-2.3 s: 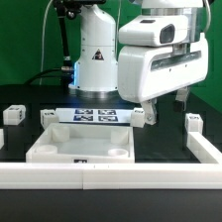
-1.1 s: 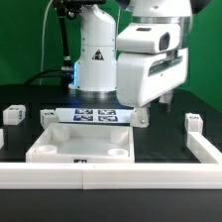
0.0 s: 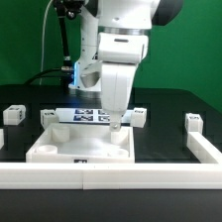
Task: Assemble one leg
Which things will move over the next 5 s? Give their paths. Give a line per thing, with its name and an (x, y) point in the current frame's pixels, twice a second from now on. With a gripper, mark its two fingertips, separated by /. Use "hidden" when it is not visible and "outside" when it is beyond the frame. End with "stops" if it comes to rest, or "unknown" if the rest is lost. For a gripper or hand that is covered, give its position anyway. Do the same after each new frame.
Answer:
white square tabletop: (85, 145) (85, 145) (85, 145) (85, 145) (93, 146) (101, 147) (107, 148) (124, 149) (148, 149) (150, 149) (151, 149)
gripper: (117, 129)/(120, 117) (100, 134)/(103, 123) (95, 144)/(99, 131) (96, 140)/(98, 134) (97, 137)/(97, 136) (100, 137)/(100, 136) (109, 138)/(109, 137) (127, 139)/(126, 138) (150, 140)/(149, 138) (151, 142)/(146, 136) (153, 145)/(144, 134)

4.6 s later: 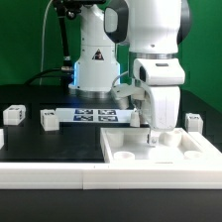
gripper: (152, 144)/(145, 135) (153, 145)/(144, 134) (166, 122)/(161, 114) (169, 121)/(165, 113) (169, 120)/(184, 114) (175, 120)/(201, 116) (177, 119)/(208, 116) (182, 119)/(214, 117) (182, 120)/(213, 119) (179, 119)/(210, 120) (177, 119)/(208, 119)

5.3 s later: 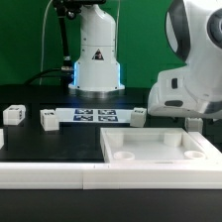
white table leg with tags: (194, 123) (195, 123) (197, 123) (195, 120) (190, 110) (184, 100) (161, 98) (161, 102) (187, 98) (188, 111) (183, 120)
gripper: (178, 122)/(208, 123) (183, 125)/(213, 126) (190, 126)/(205, 126) (190, 124)/(203, 125) (180, 92)/(195, 92) (181, 97)/(196, 96) (147, 97)/(163, 95) (149, 99)/(166, 97) (187, 87)/(205, 85) (179, 110)/(195, 108) (175, 114)/(192, 113)

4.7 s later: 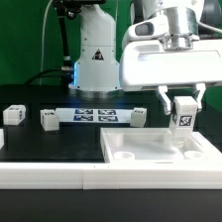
white table leg with tags: (183, 120) (184, 119) (190, 115) (197, 113) (196, 117) (197, 122) (198, 129) (194, 132) stops
gripper: (175, 113)/(192, 112) (175, 114)/(192, 113) (182, 104)/(199, 103) (189, 102)/(207, 101) (186, 107)/(204, 106) (189, 116)/(207, 114) (191, 117)/(209, 116) (184, 126)/(201, 125) (177, 129)/(206, 127) (172, 129)/(210, 127) (177, 122)/(216, 118)

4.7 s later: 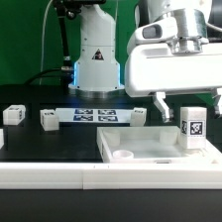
white table leg with tags: (193, 132) (193, 132) (193, 132) (193, 132) (193, 132) (194, 133) (196, 134) (198, 134) stops
gripper: (174, 121)/(212, 119) (175, 127)/(214, 123) (172, 126)/(212, 121) (180, 126)/(204, 123) (183, 126)/(202, 124) (184, 125)/(202, 126) (188, 126)/(202, 127) (185, 125)/(206, 128) (175, 126)/(213, 127) (180, 126)/outside (180, 130)/(220, 127)

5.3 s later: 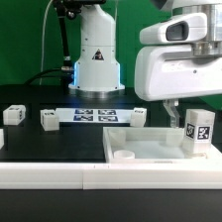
gripper: (183, 127)/(220, 122) (192, 126)/(209, 124) (188, 126)/(208, 125) (186, 126)/(205, 127) (189, 125)/(202, 128) (183, 124)/(211, 130) (175, 126)/(218, 129) (178, 127)/(220, 127) (178, 128)/(217, 127) (188, 128)/(207, 127) (189, 128)/(209, 129)

